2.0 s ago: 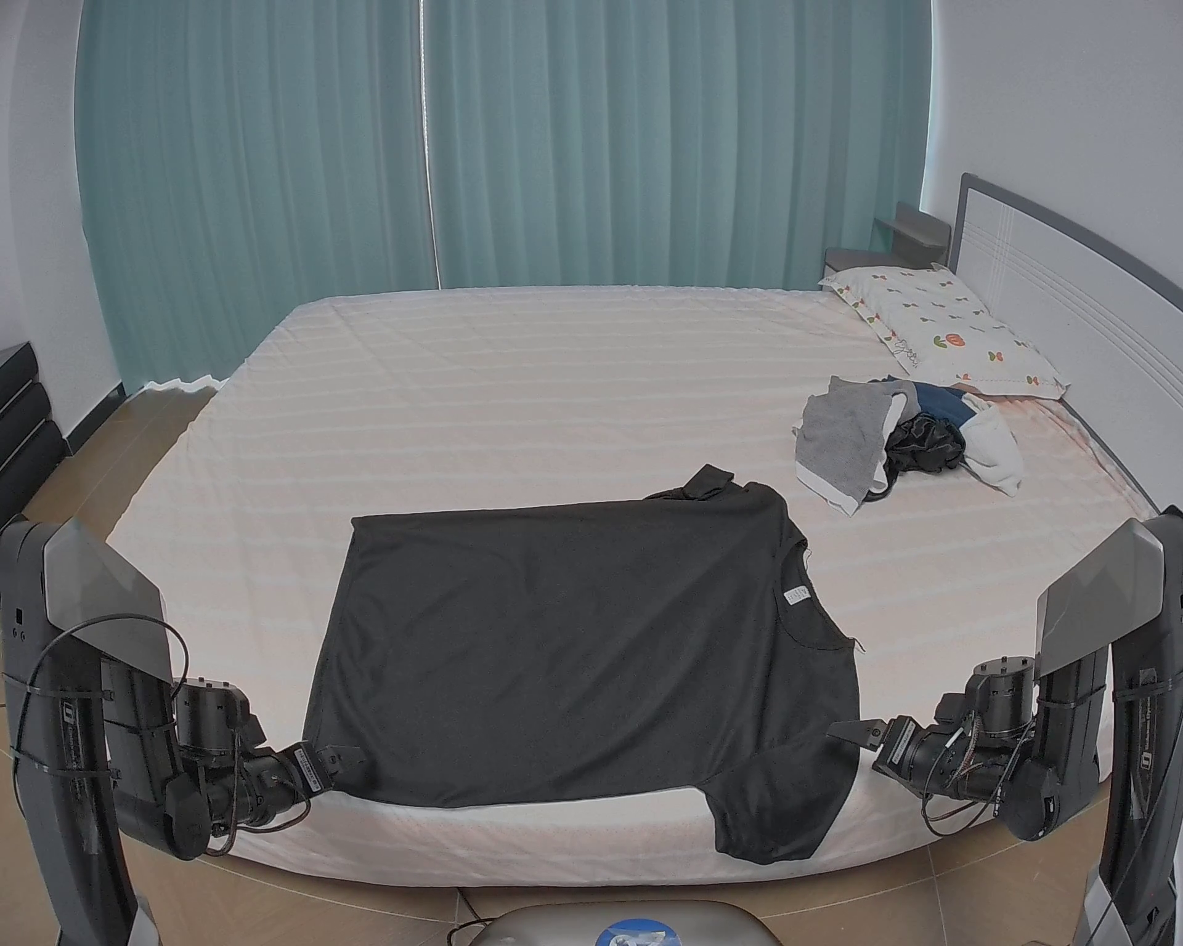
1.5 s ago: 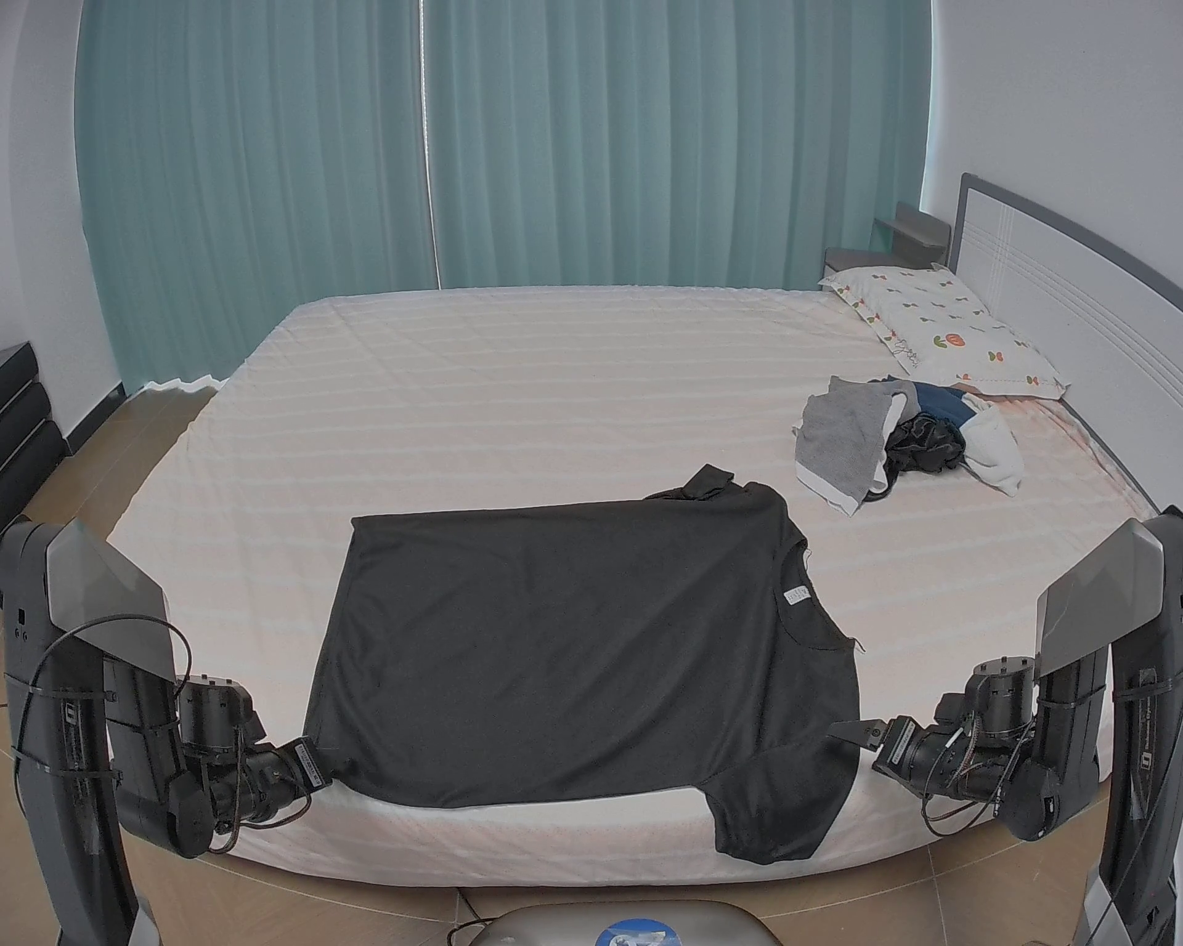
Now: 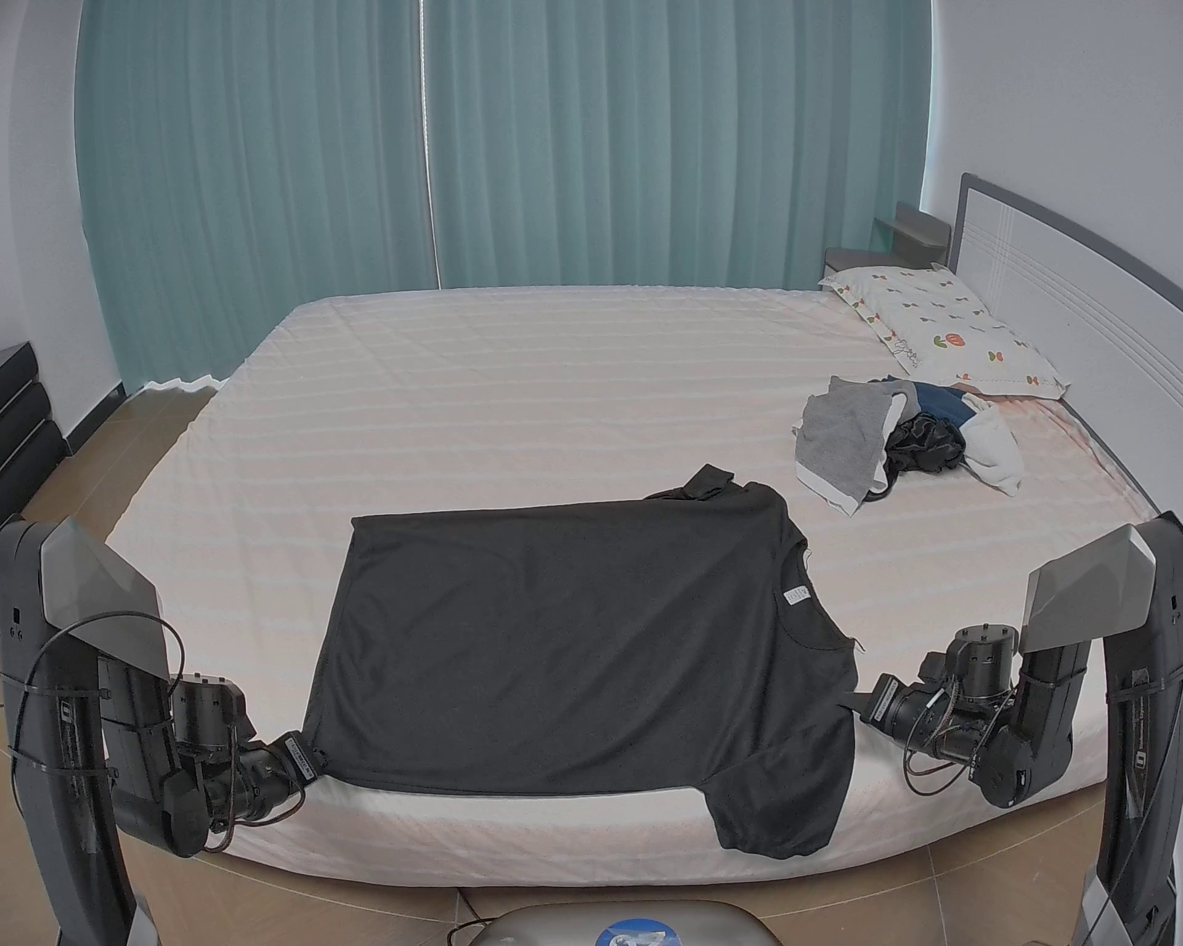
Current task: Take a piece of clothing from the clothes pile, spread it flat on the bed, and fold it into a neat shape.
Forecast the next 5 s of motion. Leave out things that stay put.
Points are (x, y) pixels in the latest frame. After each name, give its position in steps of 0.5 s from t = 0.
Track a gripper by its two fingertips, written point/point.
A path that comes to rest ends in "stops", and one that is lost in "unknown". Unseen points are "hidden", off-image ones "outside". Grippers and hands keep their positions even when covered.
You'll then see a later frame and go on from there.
black T-shirt: (599, 652) (597, 648) (597, 650) (597, 650) (597, 650) (600, 651) (603, 654) (602, 663) (601, 674) (600, 683) (599, 691)
robot's left gripper: (317, 760)/(320, 758) (319, 756)/(322, 754) (319, 759)/(323, 757) (320, 759)/(323, 756) (320, 758)/(323, 756) (319, 758)/(322, 756) (313, 763)/(317, 761) (296, 779)/(300, 777) (295, 789)/(300, 788) (294, 826)/(298, 825) (284, 812)/(288, 812)
robot's right gripper: (844, 692)/(849, 695) (843, 654)/(854, 663) (840, 661)/(882, 696) (811, 722)/(859, 740) (799, 741)/(845, 751) (845, 750)/(847, 750) (860, 774)/(863, 774) (868, 795)/(871, 794) (874, 813)/(877, 813) (884, 817)/(887, 815) (891, 800)/(894, 799)

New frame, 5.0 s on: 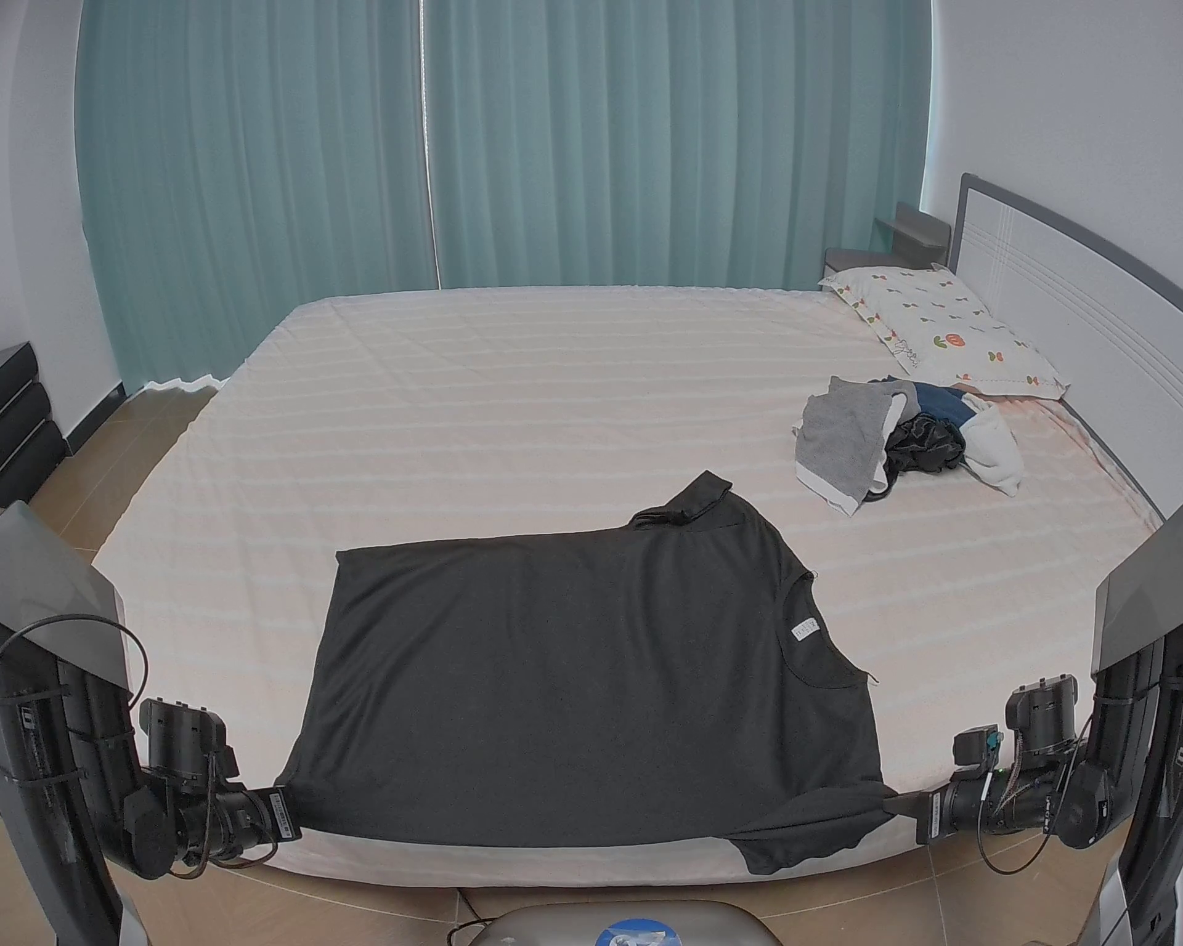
black T-shirt: (599, 691) (596, 662) (594, 647) stops
robot's left gripper: (284, 812)/(288, 812) (278, 737)/(282, 736) (285, 692)/(288, 690) (297, 686)/(300, 683) (296, 678)/(298, 675) (303, 676)/(306, 673) (314, 665)/(317, 661) (321, 661)/(323, 657) (322, 664)/(327, 658) (299, 684)/(338, 630) (273, 683)/(305, 623)
robot's right gripper: (891, 800)/(894, 799) (887, 728)/(890, 727) (876, 678)/(879, 678) (864, 636)/(867, 636) (864, 624)/(867, 624) (855, 620)/(858, 620) (846, 622)/(849, 623) (840, 627)/(843, 628) (836, 631)/(839, 632) (817, 604)/(866, 627) (852, 595)/(887, 646)

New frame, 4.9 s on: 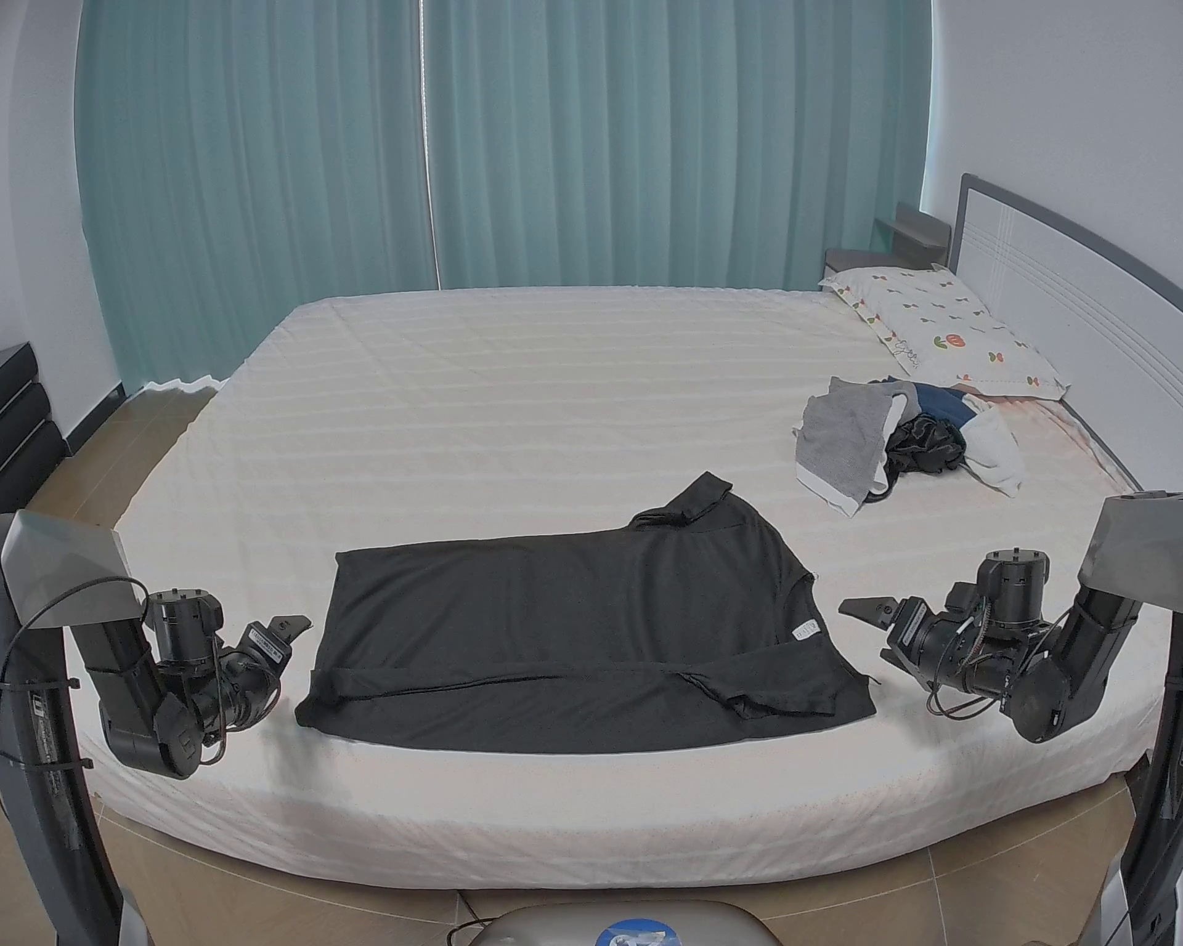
black T-shirt: (591, 636) (591, 667) (591, 680) stops
robot's left gripper: (275, 681)/(307, 622) (270, 715)/(303, 655) (282, 727)/(329, 680) (301, 748)/(360, 715) (305, 755)/(366, 723) (305, 740)/(364, 705) (291, 691)/(327, 634) (289, 697)/(334, 650) (305, 735)/(361, 698) (319, 715)/(353, 691) (323, 693)/(326, 690)
robot's right gripper: (847, 600)/(886, 646) (852, 632)/(886, 681) (843, 651)/(879, 699) (836, 664)/(876, 707) stops

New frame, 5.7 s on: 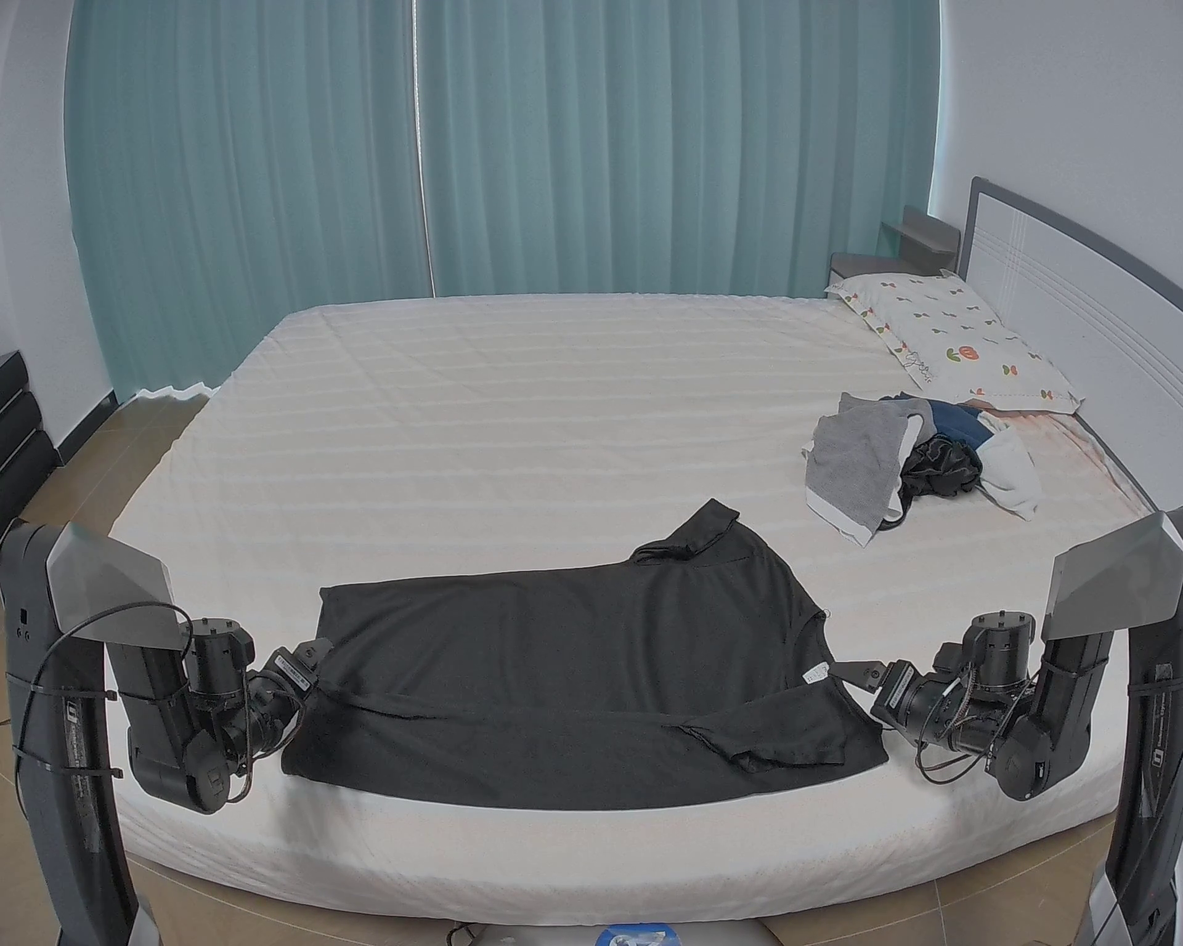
robot's left gripper: (288, 698)/(328, 644) (300, 690)/(338, 638) (308, 684)/(335, 655) (306, 680)/(309, 677) (307, 685)/(310, 682) (308, 685)/(311, 683) (308, 686)/(311, 683) (309, 687)/(311, 685) (304, 688)/(307, 686) (303, 691)/(308, 686) (259, 707)/(299, 657)
robot's right gripper: (835, 663)/(875, 704) (834, 670)/(875, 709) (833, 672)/(874, 711) (836, 656)/(876, 694) (810, 658)/(858, 686) (791, 658)/(839, 682) (806, 678)/(819, 684) (823, 660)/(826, 661) (829, 650)/(831, 652) (825, 652)/(830, 655) (834, 614)/(874, 652)

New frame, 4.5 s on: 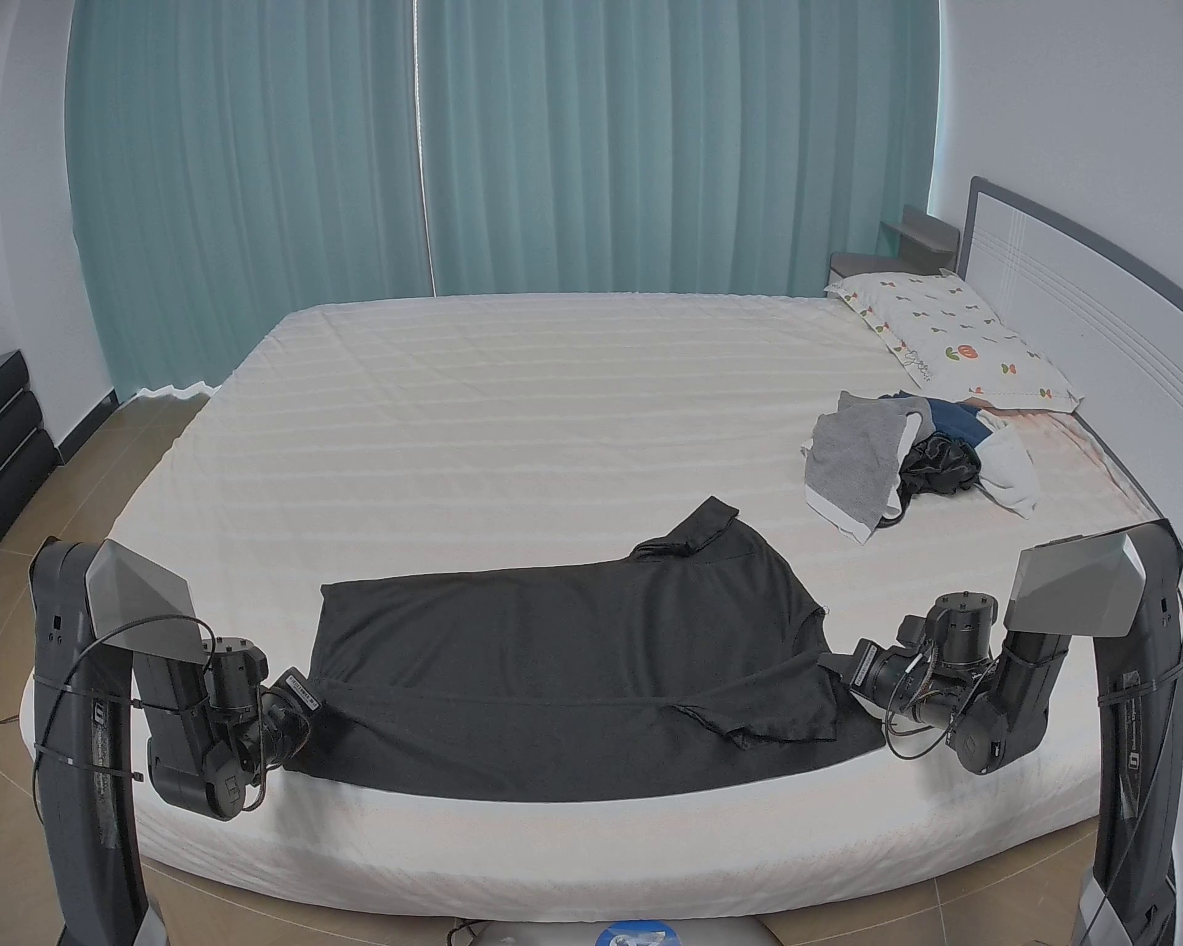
black T-shirt: (591, 673) (591, 673) (591, 654) (591, 624) (591, 612) (591, 612) (591, 611) (591, 610) (590, 607) (588, 612) (588, 634)
robot's left gripper: (303, 691)/(308, 686) (259, 707)/(299, 657) (260, 717)/(301, 665) (298, 742)/(343, 691) (310, 714)/(356, 665) (335, 685)/(338, 681) (327, 682)/(330, 679) (326, 681)/(328, 678) (318, 677)/(320, 674) (304, 690)/(307, 688) (298, 718)/(301, 715)
robot's right gripper: (825, 652)/(830, 655) (834, 614)/(874, 652) (854, 638)/(891, 686) (840, 655)/(878, 703) (831, 675)/(872, 721) (819, 660)/(860, 705) (795, 648)/(840, 693) (802, 647)/(816, 660) (823, 662)/(825, 664) (838, 679)/(840, 681) (838, 708)/(841, 710)

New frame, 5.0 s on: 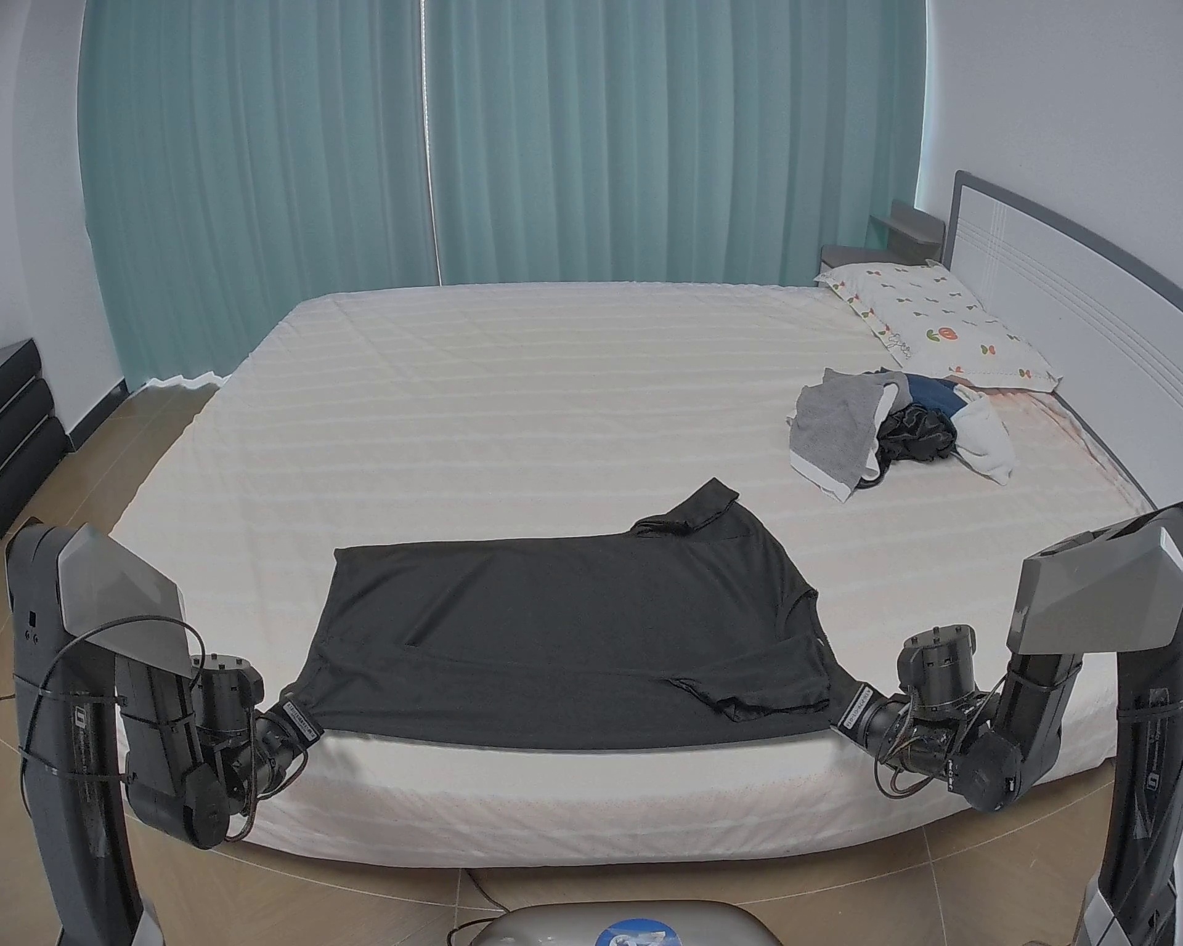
black T-shirt: (588, 634) (588, 641) (590, 641) (600, 646) (617, 671) (633, 696) (630, 709) (613, 715) stops
robot's left gripper: (298, 718)/(301, 715) (273, 743)/(325, 702) (256, 710)/(298, 658) (256, 707)/(294, 653) (267, 712)/(306, 660) (275, 707)/(314, 655) (285, 710)/(327, 660) (288, 698)/(329, 645) (287, 642)/(336, 597) (312, 600)/(363, 560) (322, 622)/(373, 584)
robot's right gripper: (838, 708)/(841, 710) (820, 683)/(871, 723) (889, 616)/(932, 667) (879, 616)/(922, 667) (874, 611)/(916, 661) (869, 613)/(912, 663) (867, 614)/(911, 664) (863, 618)/(908, 667) (855, 625)/(900, 673) (846, 643)/(892, 687) (841, 652)/(888, 695)

